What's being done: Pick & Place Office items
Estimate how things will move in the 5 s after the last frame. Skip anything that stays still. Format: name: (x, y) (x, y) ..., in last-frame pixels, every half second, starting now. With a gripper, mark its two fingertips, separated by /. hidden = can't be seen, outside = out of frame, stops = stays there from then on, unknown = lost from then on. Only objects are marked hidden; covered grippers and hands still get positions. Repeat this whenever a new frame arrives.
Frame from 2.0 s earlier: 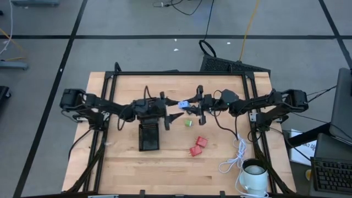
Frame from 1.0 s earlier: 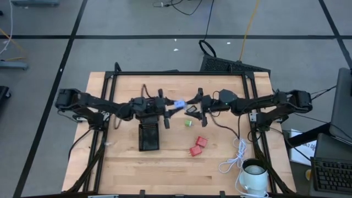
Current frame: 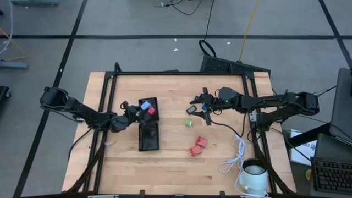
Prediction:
light blue correction tape: (145, 106) (144, 102) (146, 99) (153, 101) (154, 103) (154, 106) stops
robot's left gripper: (146, 105)/(149, 108) (145, 101)/(148, 104) (147, 100)/(149, 103) (154, 101)/(156, 103) (153, 99)/(159, 105) (152, 95)/(160, 102) (149, 90)/(157, 98) (150, 90)/(157, 97) (151, 93)/(158, 100) (151, 94)/(158, 101) (156, 100)/(161, 105)
robot's right gripper: (190, 112)/(189, 103) (191, 108)/(192, 100) (191, 108)/(192, 99) (191, 108)/(192, 99) (191, 108)/(192, 100) (191, 109)/(192, 100) (201, 111)/(203, 103) (196, 127)/(197, 118) (187, 128)/(188, 120) (186, 125)/(187, 120) (185, 118)/(185, 114)

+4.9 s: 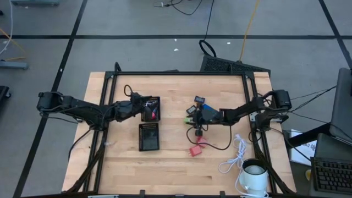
small green sharpener: (188, 120) (186, 111) (185, 110) (185, 109) (185, 109) (183, 108) (173, 100) (161, 102) (150, 109) stops
robot's left gripper: (153, 97)/(159, 102) (162, 106)/(165, 111) (179, 108)/(183, 114) (182, 108)/(186, 112) (182, 106)/(185, 109) (183, 107)/(185, 109) (176, 97)/(178, 101) (159, 100)/(161, 103) (149, 109)/(152, 112) (143, 109)/(146, 111) (143, 109)/(147, 111)
robot's right gripper: (185, 122)/(185, 118) (184, 112)/(185, 107) (184, 112)/(185, 107) (184, 112)/(185, 107) (184, 112)/(184, 107) (184, 112)/(184, 107) (186, 111)/(189, 101) (191, 106)/(194, 97) stops

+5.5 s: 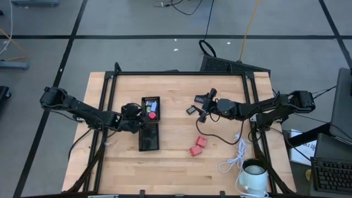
blue staple box: hidden hidden hidden (207, 108) (207, 108) (206, 108) (201, 107) (197, 108) (192, 108) (189, 109) (178, 118)
robot's left gripper: (143, 109)/(147, 112) (147, 106)/(151, 109) (151, 99)/(155, 102) (155, 101)/(160, 105) (155, 99)/(161, 104) (156, 97)/(162, 101) (160, 99)/(164, 103) (171, 108)/(174, 111) (185, 108)/(189, 112) (187, 107)/(188, 108) (179, 112)/(180, 114)
robot's right gripper: (191, 105)/(195, 96) (189, 112)/(191, 103) (192, 115)/(194, 107) (206, 107)/(210, 99) (206, 113)/(210, 106) (207, 111)/(209, 106) (198, 109)/(199, 105) (189, 112)/(190, 106) (189, 111)/(190, 106) (189, 111)/(190, 106) (191, 110)/(194, 100)

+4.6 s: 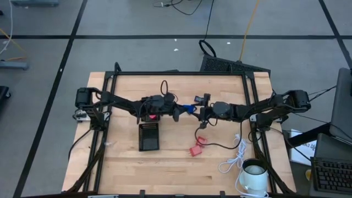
blue staple box: (189, 109) (175, 120) (151, 132) (149, 138) stops
dark purple staple box: (200, 100) (200, 100) (200, 100) (200, 100) (200, 100) (200, 100) (200, 100) (197, 102) (194, 104) (192, 107) (191, 109)
robot's left gripper: (187, 107)/(188, 108) (174, 119)/(175, 121) (151, 132)/(151, 134) (146, 131)/(149, 135) (148, 127)/(151, 132) (159, 116)/(159, 123) (159, 108)/(160, 113) (159, 106)/(161, 111) (158, 101)/(160, 106) (171, 102)/(174, 106) (186, 104)/(189, 108)
robot's right gripper: (189, 112)/(190, 105) (193, 108)/(196, 99) (194, 106)/(197, 98) (194, 106)/(197, 98) (194, 104)/(198, 96) (199, 101)/(202, 94) (197, 104)/(200, 97) (198, 104)/(200, 100) (191, 107)/(191, 102) (189, 109)/(189, 104) (188, 111)/(189, 106)

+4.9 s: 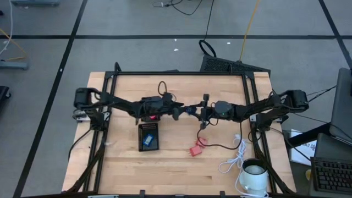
dark purple staple box: (191, 109) (191, 109) (191, 108) (189, 107) (182, 110) (170, 114) (155, 101) (139, 87) (135, 83) (143, 93) (147, 109)
robot's left gripper: (184, 104)/(187, 108) (189, 106)/(192, 109) (189, 106)/(191, 109) (189, 107)/(190, 107) (180, 109)/(180, 110) (169, 112)/(170, 113) (155, 103)/(156, 104) (137, 86)/(139, 86) (130, 82)/(132, 82) (146, 88)/(147, 89) (153, 102)/(153, 103)
robot's right gripper: (188, 111)/(189, 106) (188, 111)/(189, 105) (189, 109)/(190, 104) (188, 112)/(190, 104) (192, 110)/(194, 100) (194, 107)/(197, 98) stops

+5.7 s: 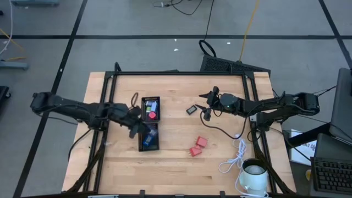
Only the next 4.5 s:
dark purple staple box: (152, 132) (152, 136) (151, 140) stops
robot's left gripper: (151, 129)/(151, 130) (148, 140)/(148, 141) (149, 139)/(150, 142) (151, 134)/(152, 139) (150, 114)/(151, 119) (149, 103)/(150, 107) (149, 100)/(150, 104) stops
robot's right gripper: (195, 104)/(198, 96) (195, 104)/(198, 96) (195, 104)/(198, 96) (195, 104)/(198, 96) (194, 104)/(197, 96) (187, 110)/(189, 103) (189, 115)/(190, 108) (189, 117)/(189, 111) (193, 119)/(192, 111) (191, 113)/(191, 105)

